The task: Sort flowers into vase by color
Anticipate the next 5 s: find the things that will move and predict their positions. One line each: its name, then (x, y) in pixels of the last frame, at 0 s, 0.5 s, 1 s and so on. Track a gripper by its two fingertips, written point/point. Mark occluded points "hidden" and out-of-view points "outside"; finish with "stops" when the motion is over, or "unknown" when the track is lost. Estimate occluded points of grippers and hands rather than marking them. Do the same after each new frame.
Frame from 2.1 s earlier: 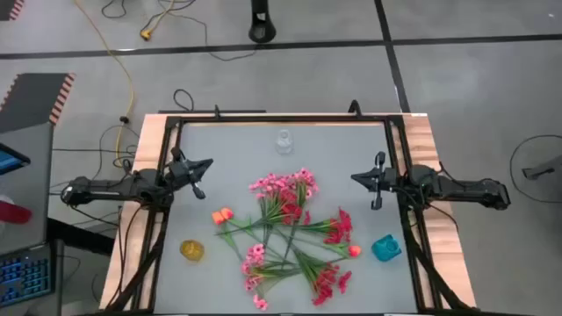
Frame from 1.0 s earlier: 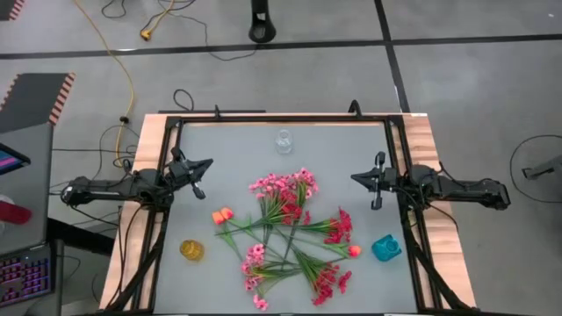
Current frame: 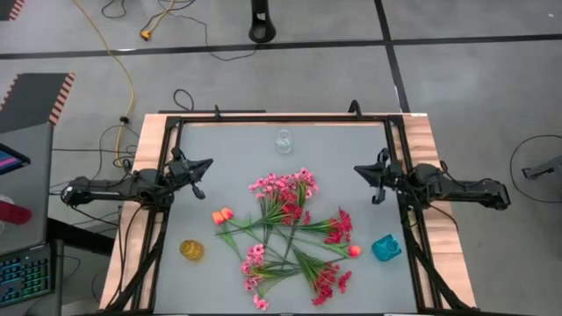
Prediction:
red flower bunch: (327, 227) (327, 227) (327, 227) (327, 227) (327, 227) (327, 227) (327, 227) (328, 226) (329, 221) (321, 197) (306, 166)
robot's right gripper: (354, 168)/(355, 166) (357, 163)/(359, 154) (355, 161)/(359, 150) (336, 174)/(340, 161) (322, 202)/(323, 187) (316, 224)/(316, 209) (317, 232)/(316, 218) (317, 234)/(316, 225) (322, 227)/(322, 226) (323, 212)/(322, 211) (298, 172)/(297, 171)

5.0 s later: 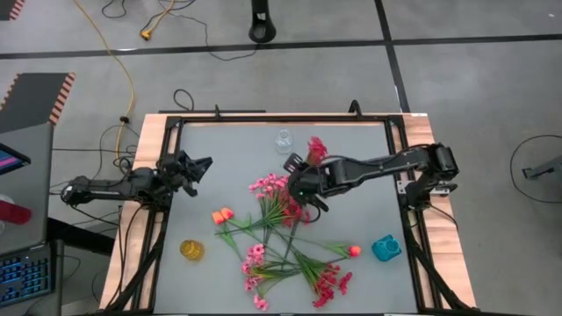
red flower bunch: (306, 166) (278, 153) (275, 151) (272, 151) (270, 151) (268, 152) (267, 152) (263, 134) (260, 118) (284, 104) (289, 102)
robot's left gripper: (212, 159)/(212, 161) (220, 156)/(222, 160) (247, 159)/(248, 164) (260, 164)/(262, 168) (261, 164)/(262, 169) (262, 168)/(262, 171) (262, 169)/(262, 169) (259, 151)/(259, 151) (258, 135)/(258, 136) (286, 119)/(286, 120) (294, 102)/(295, 103)
robot's right gripper: (298, 172)/(297, 171) (274, 158)/(273, 157) (270, 159)/(268, 158) (266, 158)/(264, 157) (261, 158)/(259, 157) (259, 162)/(257, 161) (259, 163)/(256, 161) (267, 154)/(265, 143) (289, 138)/(291, 126) (312, 155)/(317, 143) (318, 166)/(324, 155)

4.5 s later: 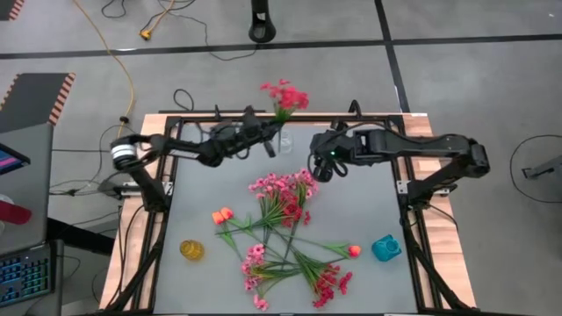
red flower bunch: (284, 104) (289, 102) stops
robot's left gripper: (286, 119)/(286, 120) (294, 102)/(295, 103) (293, 108)/(293, 108) (288, 114)/(291, 118) (273, 119)/(278, 126) (265, 151)/(267, 160) (279, 190)/(277, 201) (296, 226)/(293, 236) (301, 249)/(296, 258) stops
robot's right gripper: (312, 155)/(317, 143) (318, 166)/(324, 155) stops

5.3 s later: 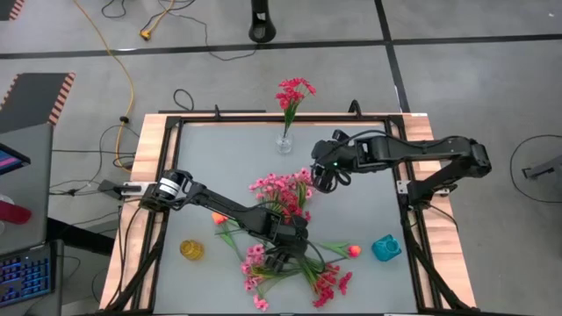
red flower bunch: (319, 274) (319, 274) (321, 271) (327, 258) (333, 229) (328, 183) (308, 138) (287, 93) (279, 76) (278, 78) (286, 84)
red flower bunch: (278, 214) (278, 214) (278, 214) (278, 212) (273, 206) (264, 196) stops
orange tulip: (332, 247) (332, 247) (332, 246) (332, 245) (332, 238) (331, 232) stops
robot's left gripper: (299, 247)/(294, 256) (299, 248)/(294, 257) (303, 248)/(299, 257) (302, 249)/(302, 250) (308, 221)/(308, 221) (304, 182)/(304, 182) (310, 141)/(310, 141) (293, 112)/(293, 112) (271, 99)/(271, 99) (278, 103)/(278, 104) (287, 107)/(287, 107)
robot's right gripper: (311, 167)/(317, 155) (310, 167)/(315, 154) (322, 163)/(326, 150) (325, 153)/(331, 141) (332, 134)/(339, 123) (355, 113)/(364, 102) (354, 119)/(363, 108) (357, 126)/(366, 117) (341, 129)/(350, 120) (321, 137)/(329, 128) (317, 142)/(324, 132)

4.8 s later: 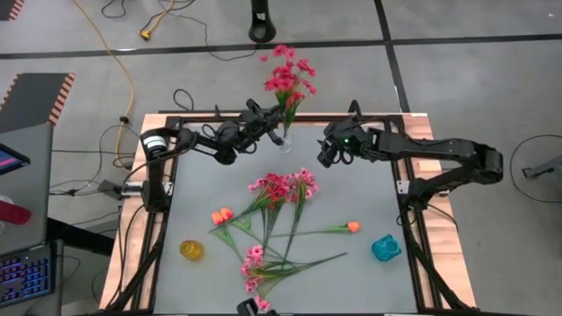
red flower bunch: (285, 82) (287, 87) (290, 92) (295, 95) stops
red flower bunch: (265, 197) (265, 197) (265, 197) (265, 197) (265, 197) (265, 197) (265, 197) (264, 197) (266, 197) (272, 192) (281, 155)
robot's left gripper: (284, 105)/(285, 105) (289, 110)/(290, 111) (285, 108)/(291, 114) (280, 113)/(290, 123) (272, 144)/(278, 156) (259, 188)/(263, 199) (255, 201)/(260, 213) (254, 205)/(257, 212) (255, 208)/(255, 209) (263, 201)/(263, 202) (293, 162)/(293, 163)

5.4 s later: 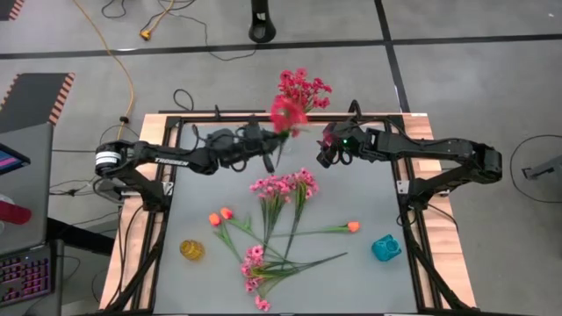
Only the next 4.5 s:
red flower bunch: (286, 122) (261, 97) (273, 98) (279, 103) (278, 113) (274, 121) (267, 121) stops
robot's left gripper: (287, 132)/(287, 132) (272, 105)/(272, 105) (281, 106)/(281, 106) (285, 113)/(285, 113) (283, 114)/(289, 121) (276, 119)/(283, 128) (257, 117)/(264, 128) (232, 130)/(238, 142) (236, 146)/(240, 157) (239, 151)/(243, 163)
robot's right gripper: (317, 142)/(324, 133) (317, 142)/(324, 133) (317, 142)/(324, 133) (317, 142)/(324, 133) (317, 142)/(324, 133) (319, 141)/(327, 132) (317, 145)/(324, 135) (311, 166)/(318, 158) (310, 193)/(318, 188) (303, 210)/(312, 205)

